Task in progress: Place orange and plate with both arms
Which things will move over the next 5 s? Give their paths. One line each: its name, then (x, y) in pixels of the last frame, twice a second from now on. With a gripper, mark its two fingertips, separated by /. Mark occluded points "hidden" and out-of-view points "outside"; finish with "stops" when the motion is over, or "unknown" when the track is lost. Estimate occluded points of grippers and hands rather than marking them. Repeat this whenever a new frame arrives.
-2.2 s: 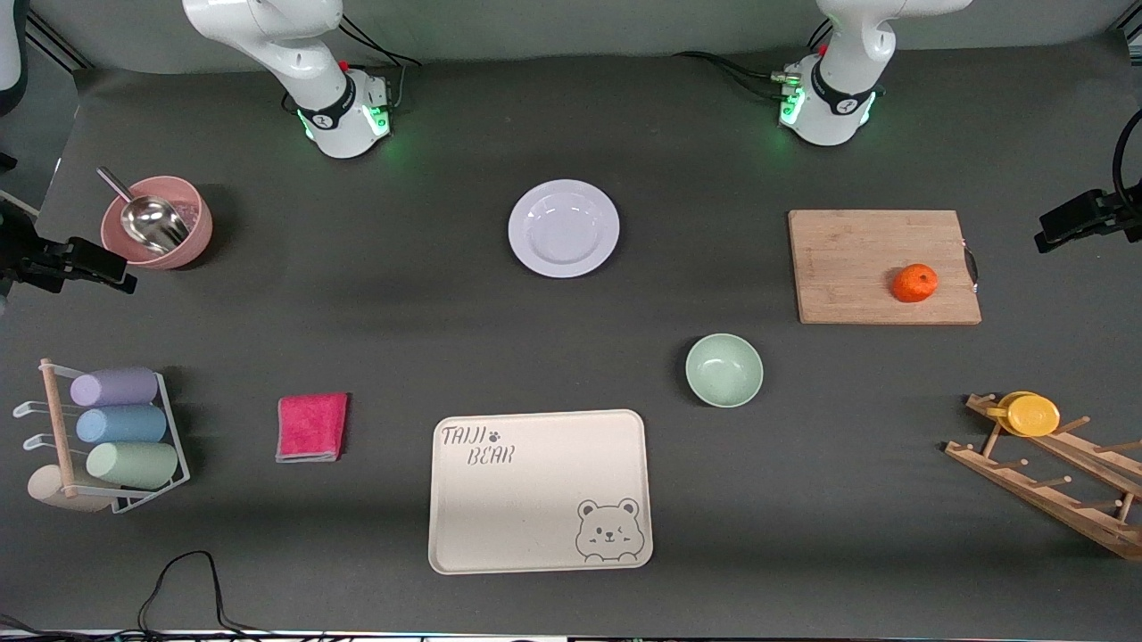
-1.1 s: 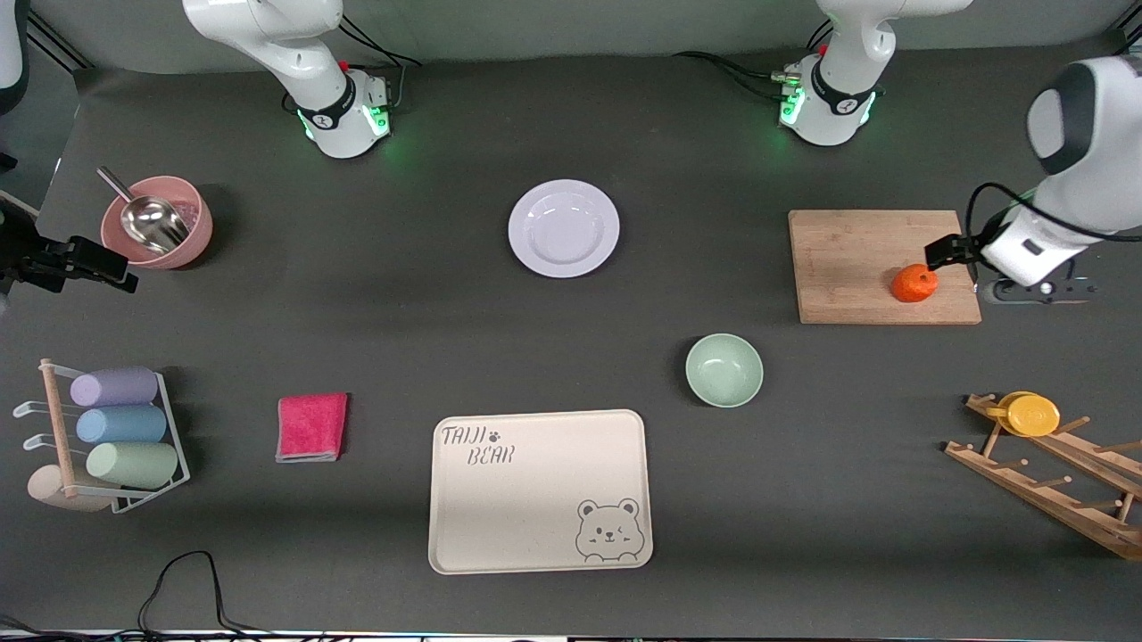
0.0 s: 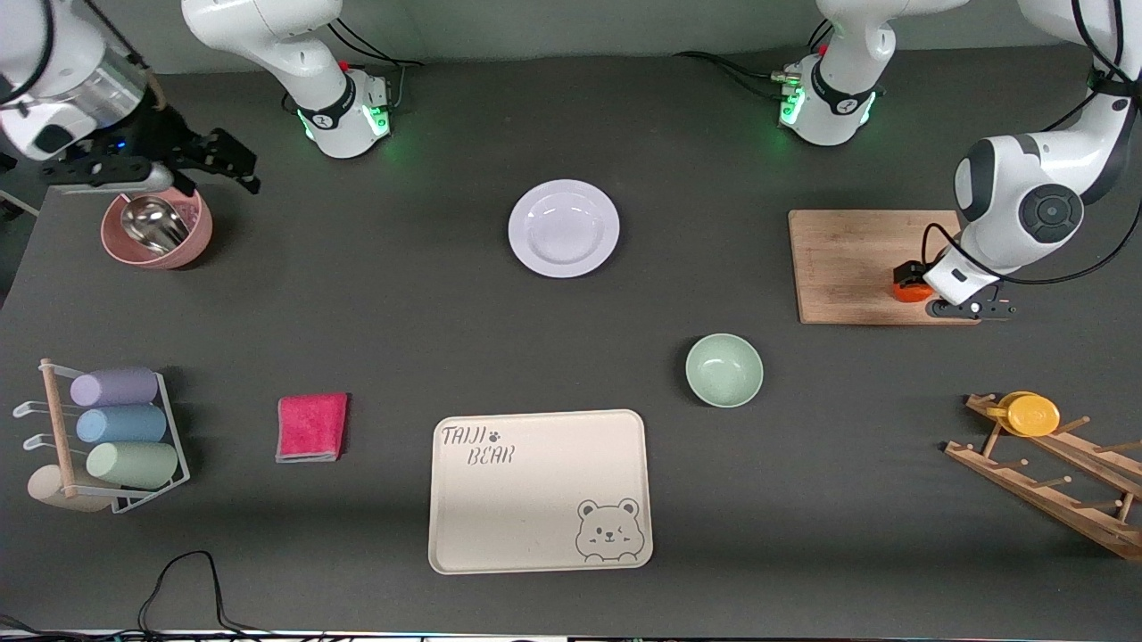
orange: (914, 284) (914, 284) (915, 282) (898, 278) (821, 278) hidden hidden hidden hidden (557, 235) (557, 235)
robot's left gripper: (903, 283)/(954, 284) (898, 284)/(946, 285) (901, 284)/(937, 284) (896, 282)/(934, 279) (777, 276)/(814, 268) (630, 231)/(666, 219) (549, 215)/(582, 203) (543, 235)/(573, 223) (549, 245)/(591, 229) (649, 289)/(702, 274) (822, 314)/(883, 303)
robot's right gripper: (195, 193)/(255, 190) (252, 173)/(307, 167) (279, 186)/(313, 174) (331, 208)/(348, 190) (370, 236)/(376, 216) (392, 247)/(397, 228) (402, 249)/(405, 230) (402, 249)/(405, 231) (404, 249)/(407, 232) (409, 246)/(411, 237) (411, 246)/(413, 239)

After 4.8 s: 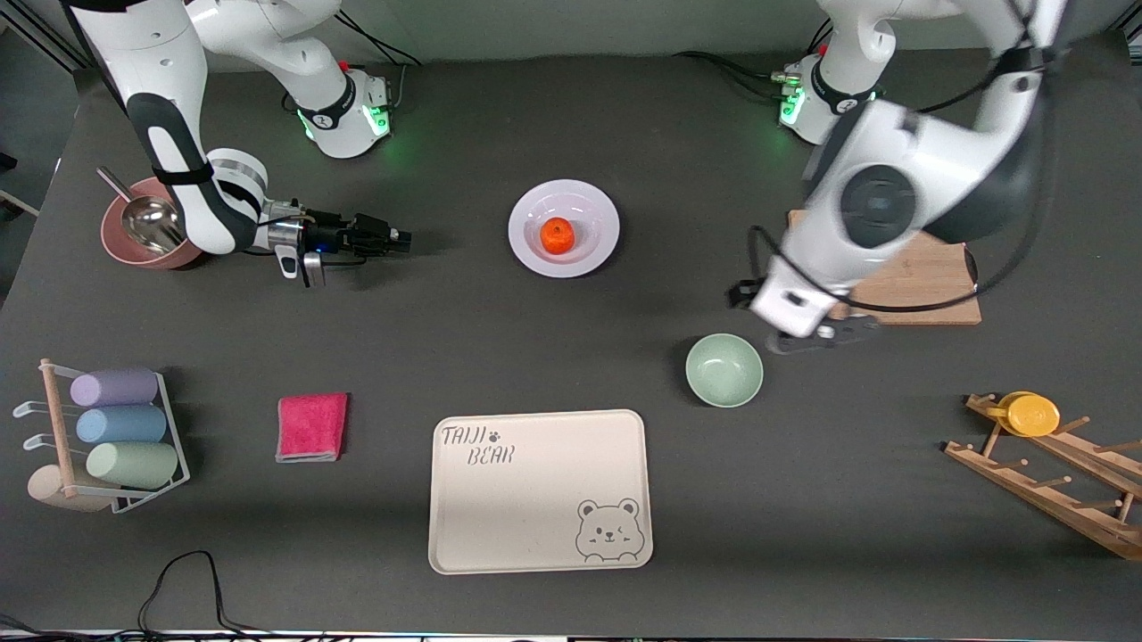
robot's left gripper: (750, 304)/(809, 292) (920, 321)/(984, 312) (953, 266)/(1026, 263) (984, 245)/(1055, 244) (989, 236)/(1061, 236) (989, 239)/(1061, 239) (983, 241)/(1054, 240) (966, 242)/(1036, 241) stops
robot's right gripper: (410, 246)/(411, 238) (441, 249)/(443, 241) (477, 249)/(480, 242) (493, 247)/(497, 240) (508, 249)/(512, 242) (517, 245)/(521, 237) (516, 246)/(520, 238) (517, 245)/(521, 237) (523, 239)/(526, 233) stops

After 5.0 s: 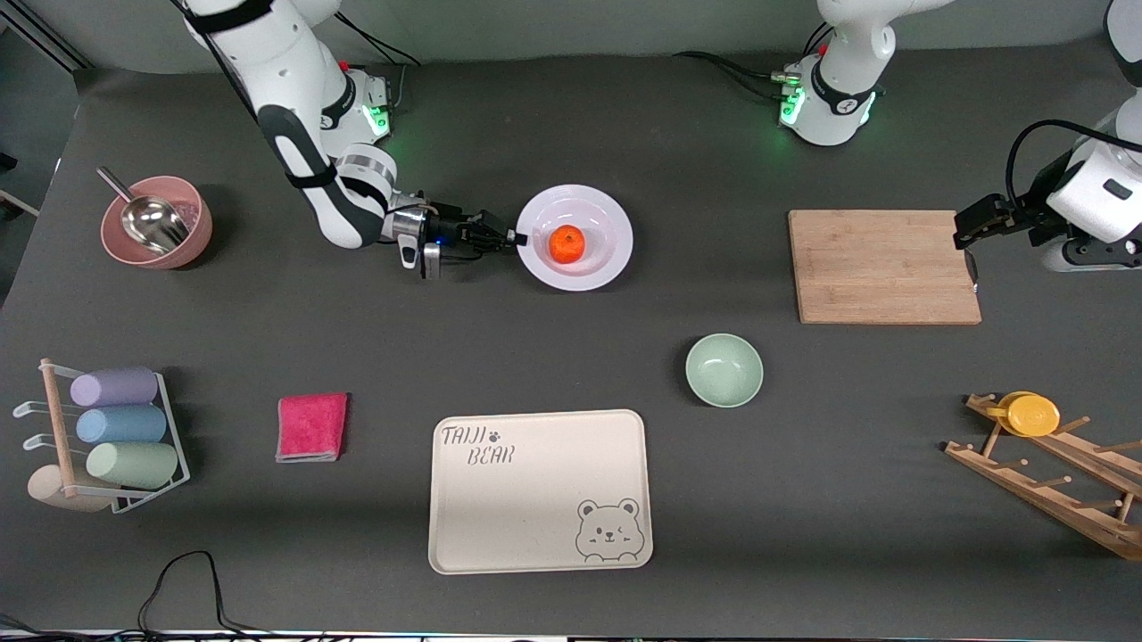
orange: (566, 244) (545, 234) (519, 234) (501, 329) (496, 422) (503, 470) (511, 481) (512, 494) stops
pale lavender plate: (575, 237) (553, 225) (527, 225) (511, 320) (507, 412) (513, 459) (522, 472) (523, 485) stops
robot's left gripper: (960, 243)/(1030, 240) (943, 244)/(1011, 239) (936, 244)/(1004, 239) (929, 254)/(996, 247) (926, 256)/(992, 249) stops
robot's right gripper: (527, 242)/(527, 241) (501, 231)/(501, 230) (473, 236)/(473, 235) (453, 330)/(453, 329) (442, 427)/(442, 427) (453, 471)/(453, 471) (466, 478)/(466, 478) (468, 491)/(468, 490) stops

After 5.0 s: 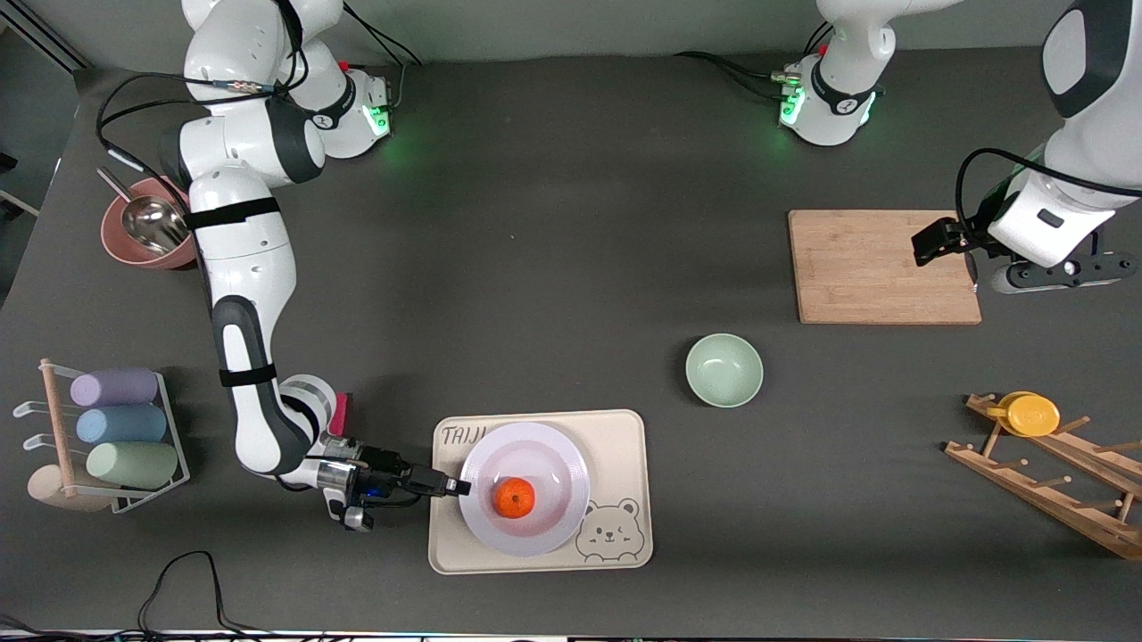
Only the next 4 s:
robot's left gripper: (922, 259)/(988, 252) (919, 259)/(985, 252) (920, 260)/(986, 253) (917, 264)/(982, 258) (919, 267)/(984, 260) (920, 266)/(985, 259) (943, 277)/(1008, 268) (960, 272)/(1023, 261) (957, 257)/(1021, 248)
robot's right gripper: (470, 493)/(470, 490) (467, 492)/(467, 488) (450, 487)/(453, 483) (433, 491)/(435, 488) (393, 459)/(395, 458) (288, 410)/(307, 400) (174, 354)/(216, 342) (97, 297)/(154, 293) (94, 292)/(157, 289)

